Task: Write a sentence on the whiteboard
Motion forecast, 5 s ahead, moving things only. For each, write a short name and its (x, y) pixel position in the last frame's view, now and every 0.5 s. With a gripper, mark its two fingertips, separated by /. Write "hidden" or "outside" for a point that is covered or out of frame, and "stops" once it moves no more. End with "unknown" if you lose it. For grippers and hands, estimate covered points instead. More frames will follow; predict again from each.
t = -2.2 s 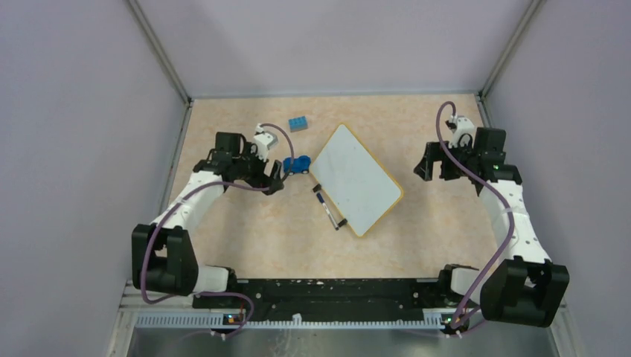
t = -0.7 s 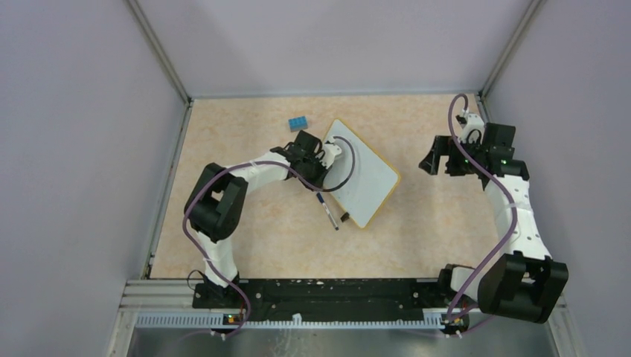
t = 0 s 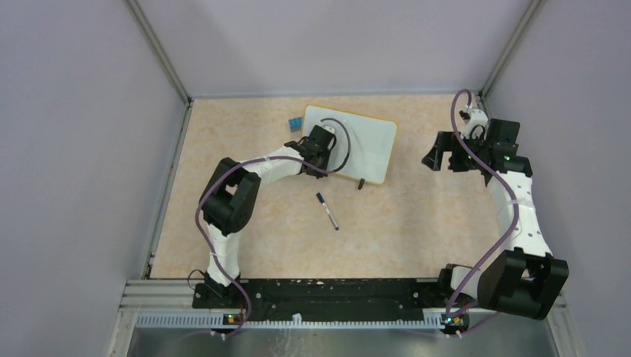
yellow-framed whiteboard: (348, 145) (353, 144) (353, 144) (353, 144) (353, 143) (352, 142) (351, 141) (351, 141) (351, 141) (340, 148) (321, 167)
white marker pen: (327, 211) (327, 211) (327, 211) (327, 211) (327, 211) (327, 211) (327, 211) (327, 211) (327, 222) (311, 193) (296, 154)
dark blue marker cap: (320, 198) (320, 198) (320, 198) (320, 198) hidden hidden hidden hidden hidden (293, 187) (283, 162)
robot's left gripper: (320, 174)/(321, 174) (326, 184)/(341, 186) (297, 144)/(322, 142) (261, 137)/(286, 129) (258, 138)/(282, 130) (279, 153)/(297, 168) (326, 192)/(314, 211) (333, 207)/(325, 215) (324, 224)/(324, 224) (319, 202)/(319, 202) (300, 151)/(300, 151)
robot's right gripper: (424, 160)/(449, 159) (402, 174)/(423, 168) (378, 183)/(392, 177) (369, 184)/(380, 182) (369, 181)/(377, 179) (370, 177)/(374, 177) (371, 177)/(375, 176) (372, 176)/(375, 176) (371, 176)/(375, 176) (365, 179)/(369, 178) (350, 197)/(353, 196)

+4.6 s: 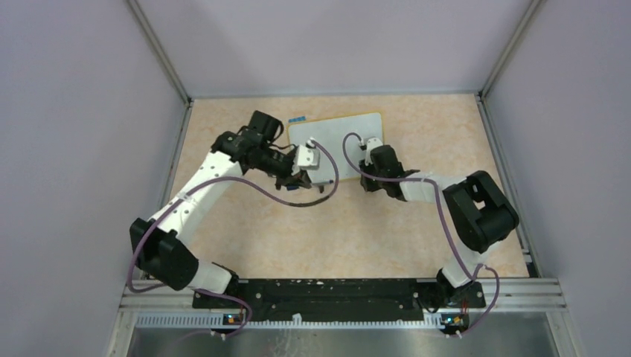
yellow-framed whiteboard: (337, 150) (318, 171) (318, 183) stops
white marker pen: (308, 185) (293, 146) (294, 138) (301, 145) (327, 176) (333, 184) (336, 183) (342, 178) (345, 179) (346, 186) (346, 193)
dark blue marker cap: (293, 187) (280, 156) (283, 150) (289, 156) (310, 182) (316, 188) (319, 186) (324, 180) (326, 182) (327, 189) (329, 196)
robot's left gripper: (312, 187)/(312, 187) (296, 144)/(296, 144) (295, 137)/(295, 137) (299, 139)/(299, 139) (328, 176)/(328, 176) (335, 184)/(335, 184) (339, 183)/(339, 183) (336, 174)/(337, 191) (324, 180)/(325, 190) (326, 193)/(326, 195) (331, 203)/(331, 205)
robot's right gripper: (362, 182)/(365, 181) (350, 200)/(353, 198) (354, 210)/(356, 209) (346, 201)/(360, 190) (353, 177)/(359, 163) (348, 176)/(352, 171) (346, 179)/(349, 176) (350, 177)/(351, 176) (352, 174)/(352, 174) (352, 181)/(353, 178) (350, 195)/(351, 189)

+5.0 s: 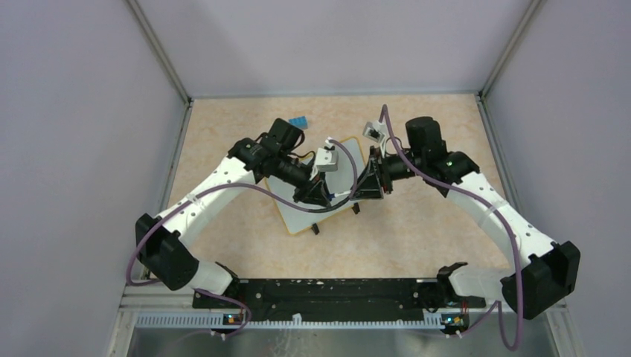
robot's left gripper: (331, 203)/(331, 205) (333, 205)/(332, 207) (333, 206)/(333, 208) (333, 205)/(331, 212) (329, 186)/(329, 203) (330, 191)/(330, 192) (330, 196)/(330, 197) stops
robot's right gripper: (349, 196)/(350, 191) (346, 199)/(347, 194) (344, 201)/(345, 197) (344, 197)/(344, 196) (342, 188)/(342, 187) (341, 187)/(341, 185) (341, 191)/(343, 188) stops

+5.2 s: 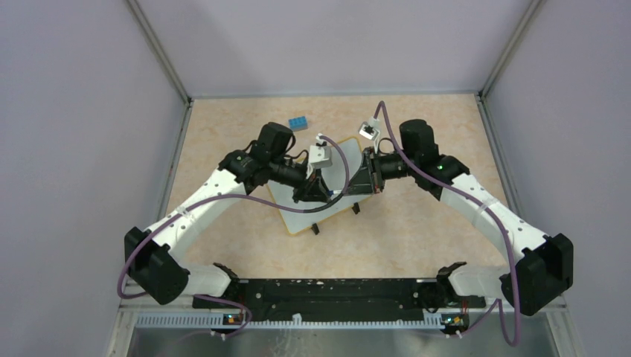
white marker pen: (343, 191) (352, 186) (377, 163) (417, 140) (418, 139) (416, 142) (403, 139) (368, 146) (356, 153) (350, 156) (331, 160)
dark blue marker cap: (327, 192) (328, 189) (321, 208) (368, 229) hidden hidden (381, 229) stops
robot's left gripper: (332, 198)/(332, 200) (332, 194)/(332, 195) (323, 213)/(323, 214) (368, 233)/(368, 234) (381, 226)/(382, 230) (379, 224)/(381, 236) (352, 184)/(356, 202) (266, 171)/(276, 178) (257, 180)/(265, 186) (265, 183)/(265, 183) (269, 176)/(270, 176)
robot's right gripper: (341, 192)/(342, 191) (349, 187)/(349, 186) (379, 163)/(379, 163) (416, 139)/(417, 140) (418, 139)/(419, 139) (416, 143)/(417, 143) (402, 141)/(402, 141) (368, 146)/(368, 146) (356, 154)/(357, 153) (352, 158)/(353, 157) (331, 168)/(331, 167)

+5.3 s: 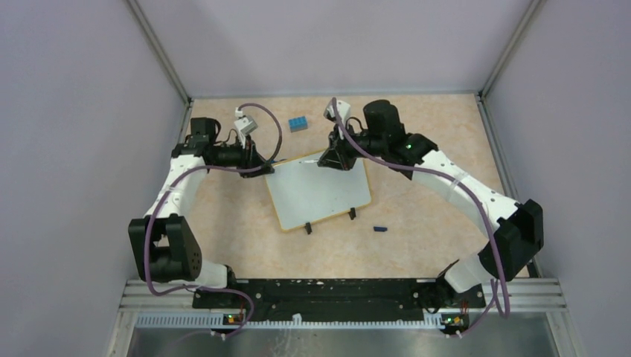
white marker pen: (319, 162) (307, 176) (310, 179) (310, 181) (309, 181) (304, 182) (297, 183) (298, 197) (305, 195) (300, 191) (294, 186)
robot's left gripper: (272, 167)/(274, 169) (268, 172)/(269, 174) (259, 161)/(263, 165) (264, 171)/(265, 172) (267, 179)/(267, 179) (266, 180)/(268, 182) (267, 181)/(267, 181) (268, 184)/(268, 184) (268, 188)/(268, 188) (264, 181)/(267, 184) (264, 180)/(267, 182)
robot's right gripper: (318, 162)/(319, 161) (305, 176)/(306, 175) (307, 180)/(308, 178) (308, 181)/(309, 180) (308, 181)/(309, 180) (302, 178)/(303, 177) (294, 184)/(295, 182) (295, 197)/(295, 196) (305, 195)/(305, 194) (303, 191)/(304, 190) (294, 186)/(294, 184)

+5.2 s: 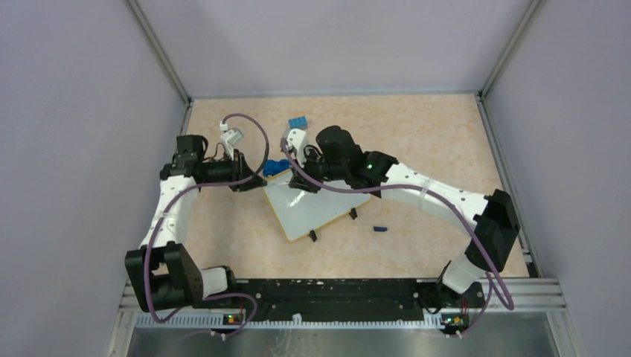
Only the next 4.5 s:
white marker pen: (291, 183) (291, 187) (292, 188) (293, 188) (294, 188) (291, 187) (289, 190) (293, 195) (295, 196) (298, 197)
robot's right gripper: (290, 183)/(290, 182) (289, 187)/(290, 185) (289, 187)/(290, 186) (290, 188)/(291, 187) (291, 186)/(292, 185) (289, 187)/(290, 186) (285, 191)/(286, 190) (289, 195)/(289, 194) (295, 195)/(296, 193) (293, 199)/(293, 198)

